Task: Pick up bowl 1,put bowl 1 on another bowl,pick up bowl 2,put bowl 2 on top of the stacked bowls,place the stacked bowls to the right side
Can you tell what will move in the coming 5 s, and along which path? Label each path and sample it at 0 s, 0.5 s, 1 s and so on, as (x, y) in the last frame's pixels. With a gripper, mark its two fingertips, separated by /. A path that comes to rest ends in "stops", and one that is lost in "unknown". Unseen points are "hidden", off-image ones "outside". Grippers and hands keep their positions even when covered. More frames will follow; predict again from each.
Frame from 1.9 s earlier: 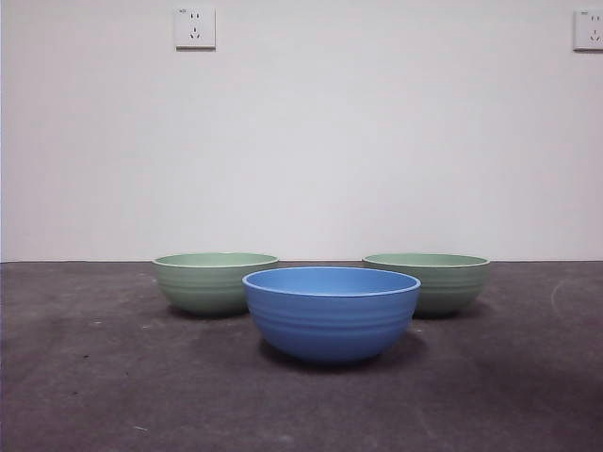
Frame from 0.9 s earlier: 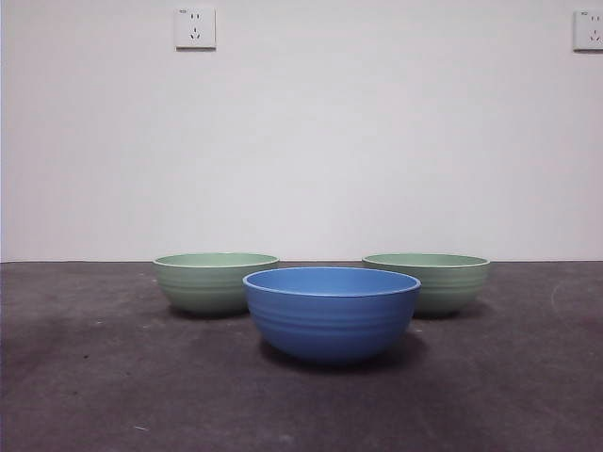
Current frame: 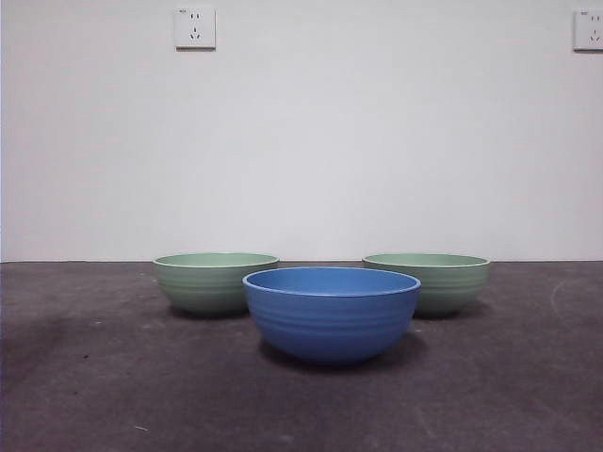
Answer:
green bowl: (426, 284) (426, 284) (426, 284) (426, 284) (426, 284) (425, 283) (420, 262) (398, 203) (347, 227) (337, 288) (330, 294)
right gripper: outside outside outside (528, 56)/(601, 94) (478, 183)/(564, 218) (460, 262)/(523, 284) (468, 258)/(482, 262) (449, 200)/(462, 204) (404, 214)/(418, 218) (392, 266)/(412, 271) (393, 188)/(434, 201)

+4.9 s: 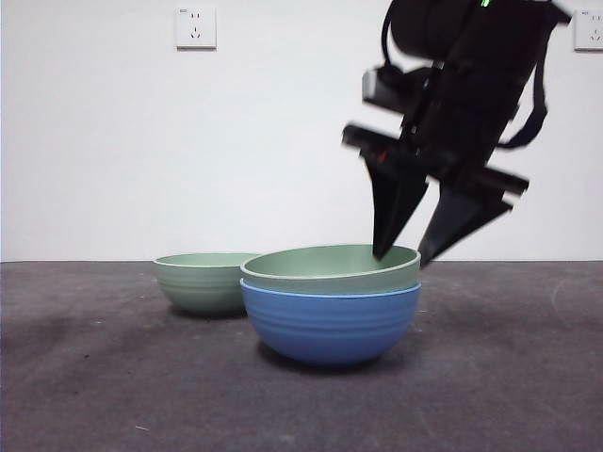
green bowl: (216, 284) (216, 284) (216, 284) (215, 284) (213, 282) (217, 185) (284, 210) (331, 267) stops
left gripper: outside (74, 156)/(143, 122) (127, 248)/(191, 242) (145, 266)/(177, 263) (158, 266)/(164, 266) (160, 172)/(166, 172) (222, 186)/(229, 186) (258, 243)/(278, 242) (220, 170)/(265, 156) (187, 48)/(237, 21) outside
right gripper: (378, 259)/(418, 267) (422, 56)/(464, 77) outside outside outside outside outside outside outside (402, 144)/(503, 187) (373, 265)/(448, 292)

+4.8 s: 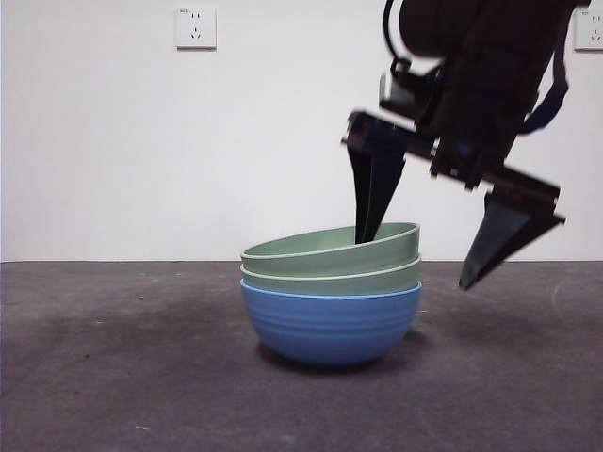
green bowl: (330, 294) (333, 292) (369, 261) (444, 257) (475, 267) stops
green bowl: (331, 270) (335, 270) (371, 242) (445, 240) (475, 253) stops
blue bowl: (330, 317) (331, 317) (367, 282) (442, 276) (474, 286) stops
right gripper: (361, 256)/(463, 288) (395, 280)/(424, 299) (426, 249)/(450, 263) (494, 248)/(517, 261) (516, 256)/(551, 279) (492, 234)/(558, 259) (563, 75)/(598, 110) outside outside outside outside

